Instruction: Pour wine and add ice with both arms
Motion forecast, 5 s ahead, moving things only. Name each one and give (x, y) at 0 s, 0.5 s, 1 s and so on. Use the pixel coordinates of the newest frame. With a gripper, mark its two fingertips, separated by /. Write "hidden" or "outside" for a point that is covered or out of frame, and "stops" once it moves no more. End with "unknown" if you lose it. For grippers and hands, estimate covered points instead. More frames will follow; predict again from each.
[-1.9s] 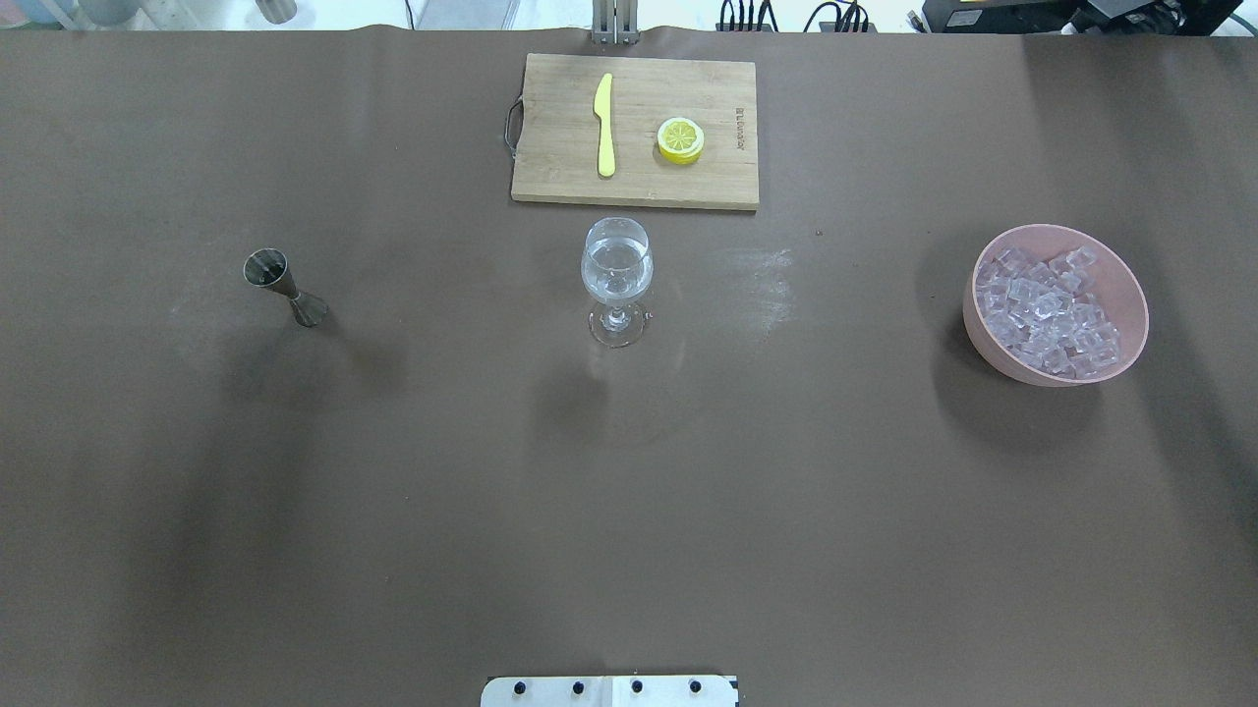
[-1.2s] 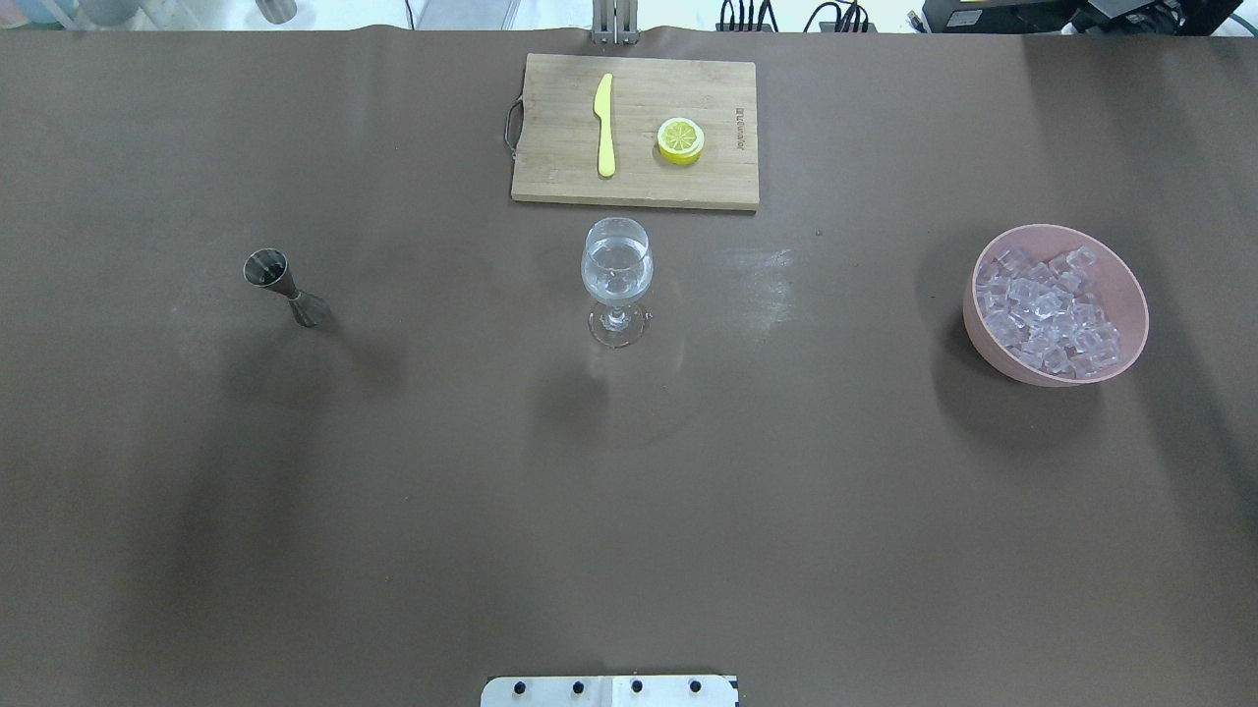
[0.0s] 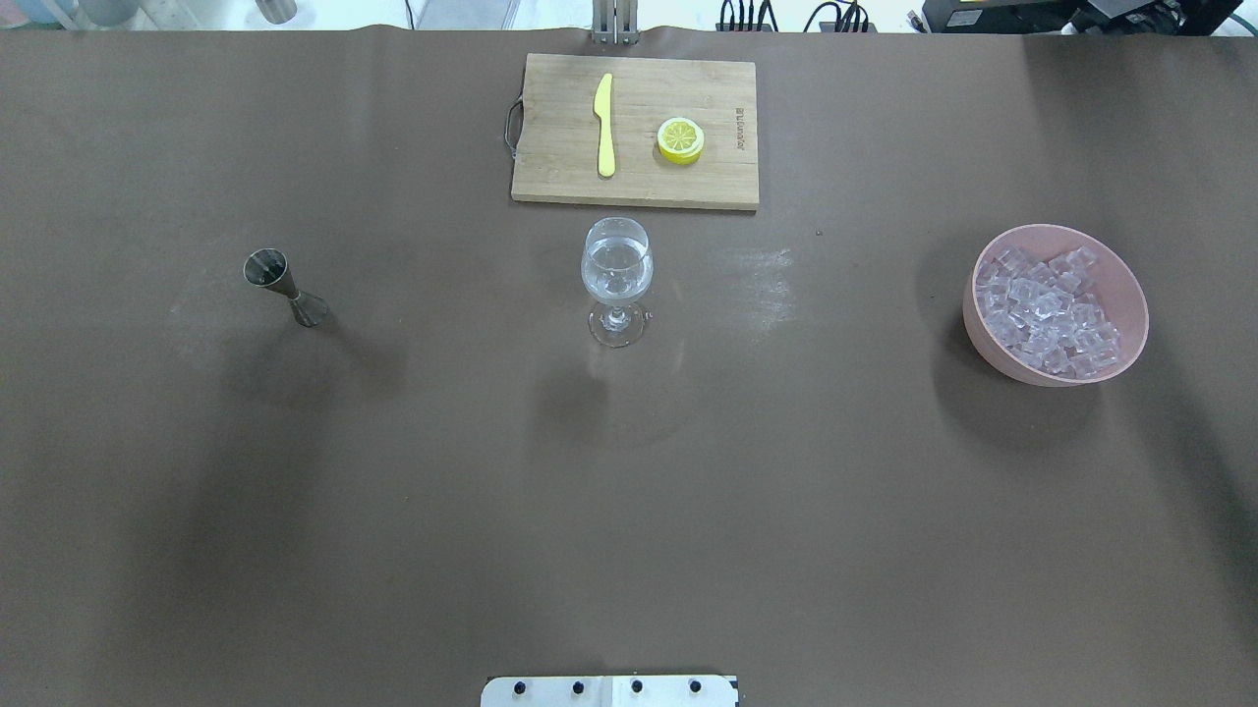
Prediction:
robot's left gripper: outside outside outside outside outside outside (56, 155)/(143, 150) (116, 203)/(205, 189) (160, 232)/(245, 217) (190, 243)/(272, 228) (211, 249)/(290, 233)

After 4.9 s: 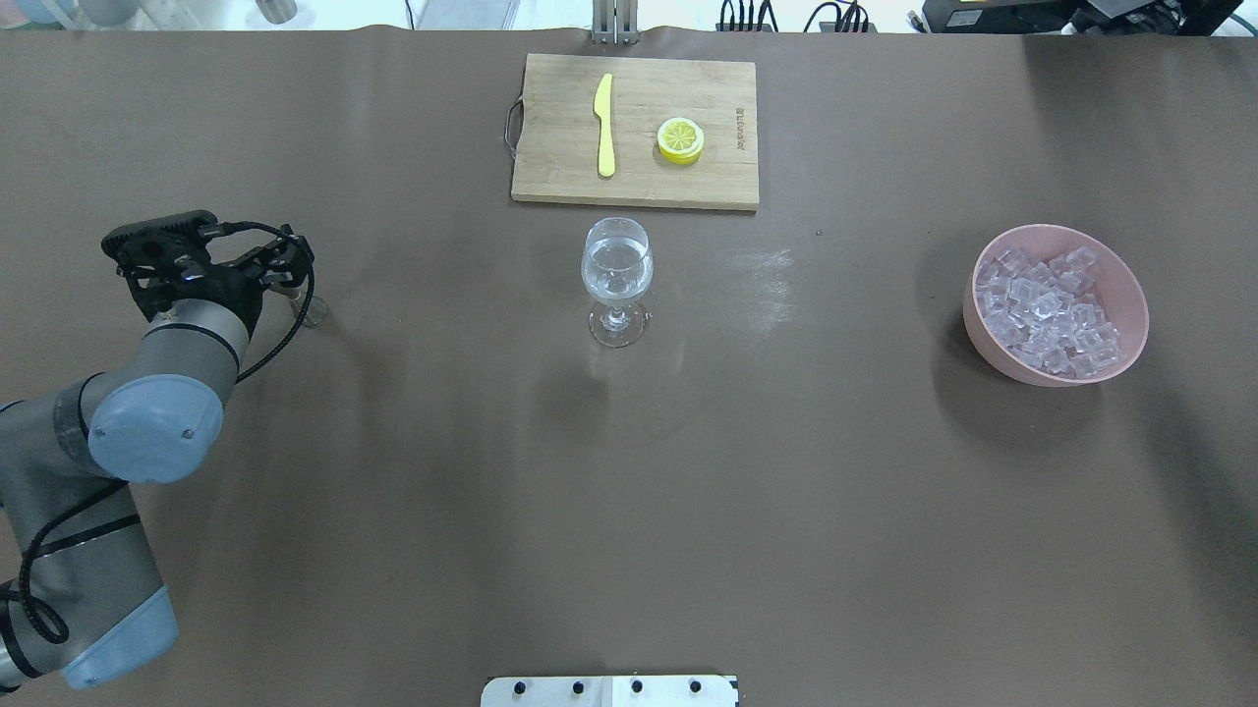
steel jigger: (285, 287) (285, 287) (285, 287) (285, 287) (285, 287) (285, 287) (287, 285) (294, 276) (301, 268) (308, 260) (320, 254)
robot's left gripper: (209, 248)/(289, 232) (220, 263)/(298, 248) (221, 272)/(298, 256) (231, 275)/(307, 260) (238, 277)/(313, 262) (247, 282)/(319, 267) (262, 277)/(323, 264) (282, 267)/(307, 261) (288, 254)/(314, 251) (301, 241)/(328, 238) (313, 230)/(341, 228)

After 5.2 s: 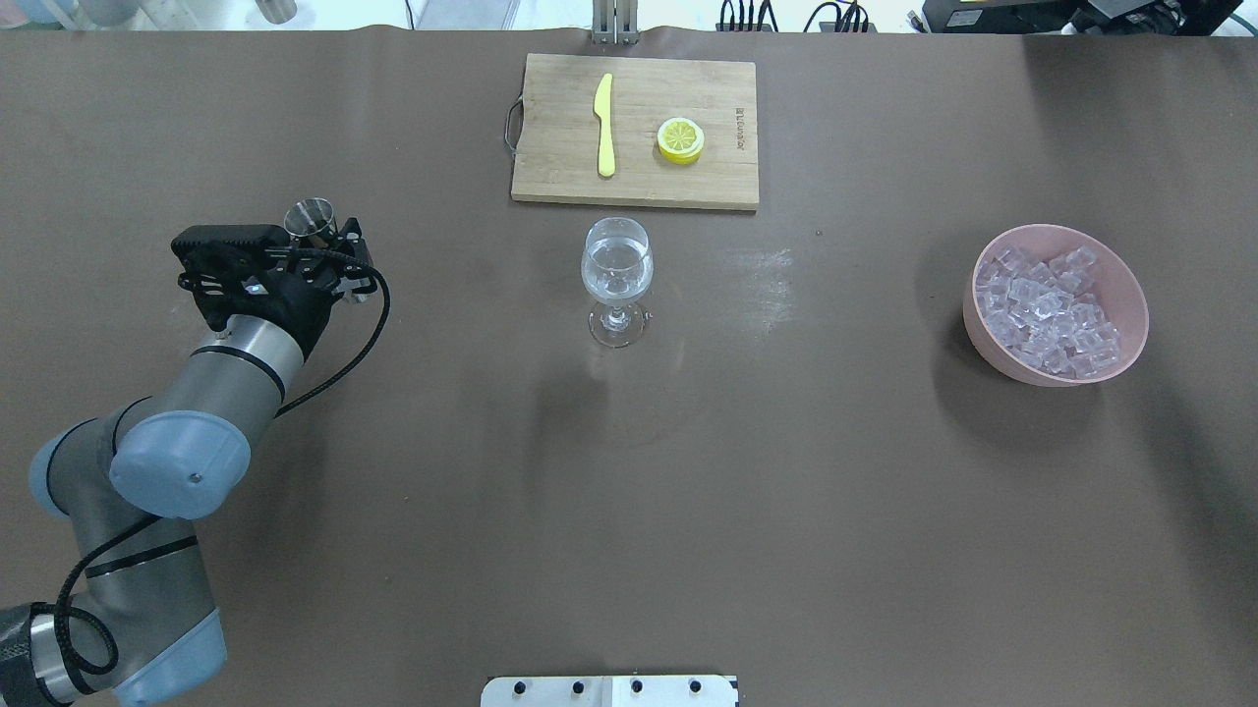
steel jigger: (330, 249) (393, 260) (469, 279) (514, 290) (534, 295) (544, 297) (551, 294) (555, 289) (560, 283) (562, 281) hidden
robot's left gripper: (329, 225)/(358, 225) (390, 232)/(417, 239) (486, 261)/(511, 274) (530, 268)/(554, 284) (541, 273)/(565, 290) (552, 271)/(576, 290) (548, 269)/(572, 289) (547, 268)/(571, 289) (554, 264)/(577, 286) stops

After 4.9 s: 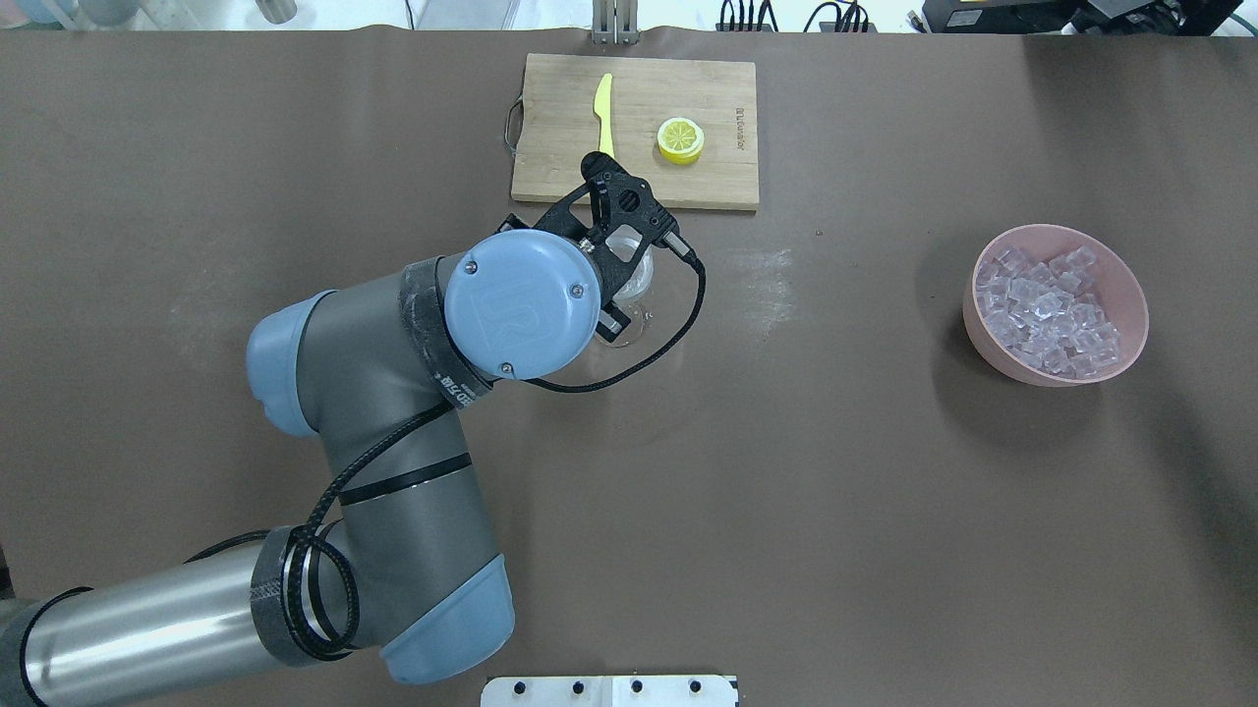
robot's left gripper: (561, 262)/(584, 284) (554, 260)/(577, 282) (557, 250)/(580, 272) (555, 250)/(577, 271) (552, 251)/(574, 273) (549, 253)/(570, 276) (552, 252)/(573, 275) (550, 249)/(570, 273) (543, 241)/(562, 266) (542, 230)/(560, 257) (552, 227)/(569, 254)

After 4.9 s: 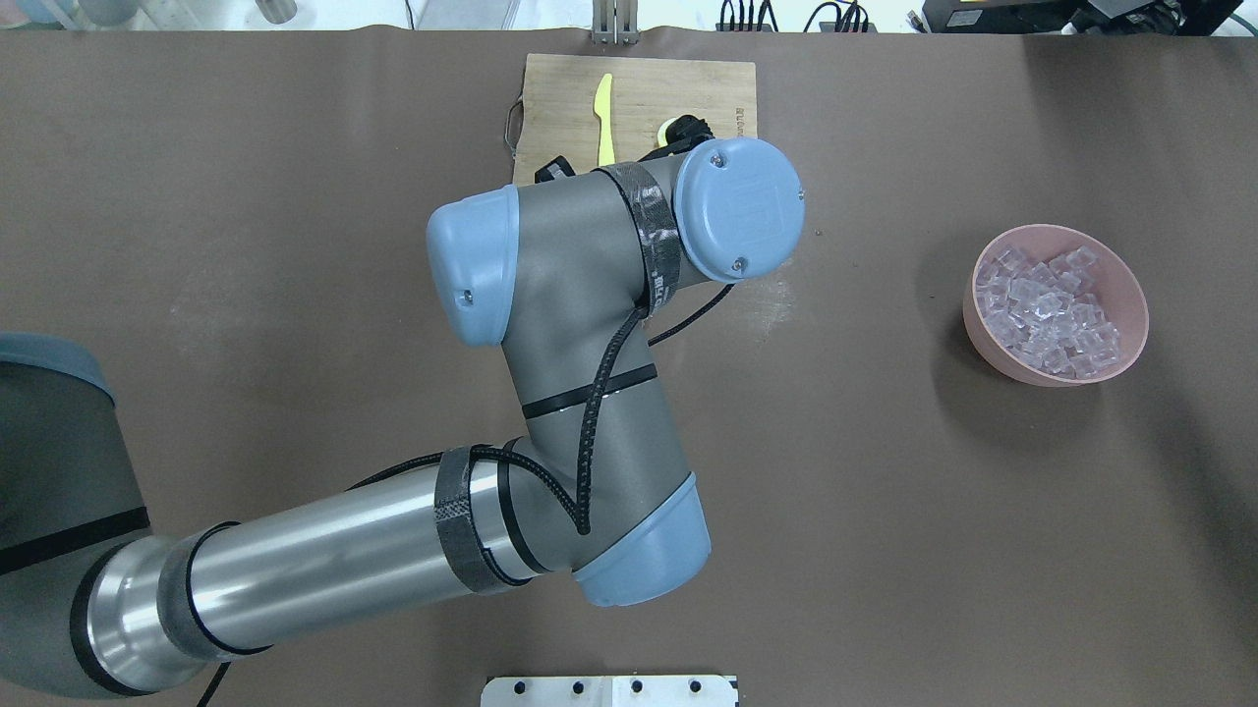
steel jigger: hidden hidden hidden hidden hidden (343, 186) (285, 177) (227, 169) (214, 191) (220, 214) (238, 224)
robot's left gripper: (552, 227)/(569, 254) (554, 227)/(572, 254) (553, 213)/(572, 240) (499, 188)/(521, 213) (423, 152)/(448, 174) (355, 170)/(381, 185) (297, 165)/(323, 173) (207, 127)/(235, 128) (208, 162)/(239, 162) (204, 187)/(235, 184) (225, 200)/(254, 192)

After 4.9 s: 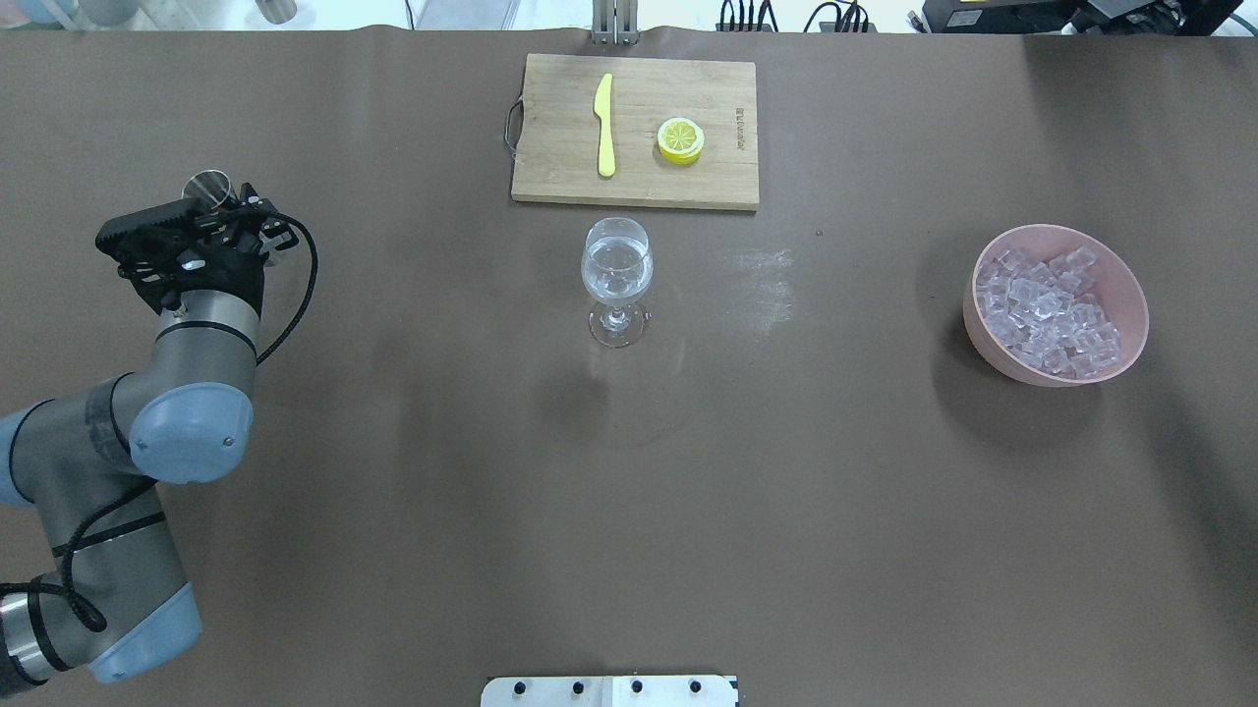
steel jigger: (236, 222) (252, 241) (264, 259) (269, 270) (276, 276) stops
robot's left gripper: (223, 198)/(252, 190) (240, 222)/(267, 213) (247, 241)/(274, 234) (252, 252)/(279, 245) (262, 260)/(288, 253) (266, 263)/(292, 256) (254, 268)/(306, 255) (242, 272)/(318, 256) (238, 262)/(318, 250) (218, 243)/(306, 241) (182, 225)/(271, 238)

